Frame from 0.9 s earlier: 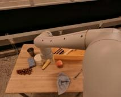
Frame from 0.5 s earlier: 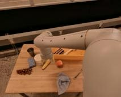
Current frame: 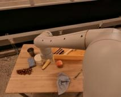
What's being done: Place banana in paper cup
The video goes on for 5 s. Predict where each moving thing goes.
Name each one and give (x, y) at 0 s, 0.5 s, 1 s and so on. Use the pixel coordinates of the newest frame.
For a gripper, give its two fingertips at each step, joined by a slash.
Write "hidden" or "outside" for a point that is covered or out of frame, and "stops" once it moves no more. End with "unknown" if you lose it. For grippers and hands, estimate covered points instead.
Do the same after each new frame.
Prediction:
robot's right gripper: (43, 64)/(54, 63) (43, 64)/(54, 63) (43, 64)/(54, 63) (42, 65)/(54, 64) (40, 65)/(51, 64) (43, 63)/(53, 63) (44, 63)/(54, 63) (44, 63)/(54, 64) (44, 63)/(53, 64) (46, 64)/(52, 64) (49, 64)/(50, 64)

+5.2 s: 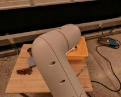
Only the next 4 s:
yellow banana: hidden hidden (44, 62) (41, 58) (39, 56) hidden hidden hidden hidden
robot's right gripper: (49, 64)/(49, 64) (46, 64)/(47, 64) (44, 60)/(45, 60) (41, 57)/(42, 56) (39, 54)/(40, 54) (38, 53)/(39, 53) (37, 52)/(39, 52) (34, 53)/(44, 52) (33, 54)/(45, 53)

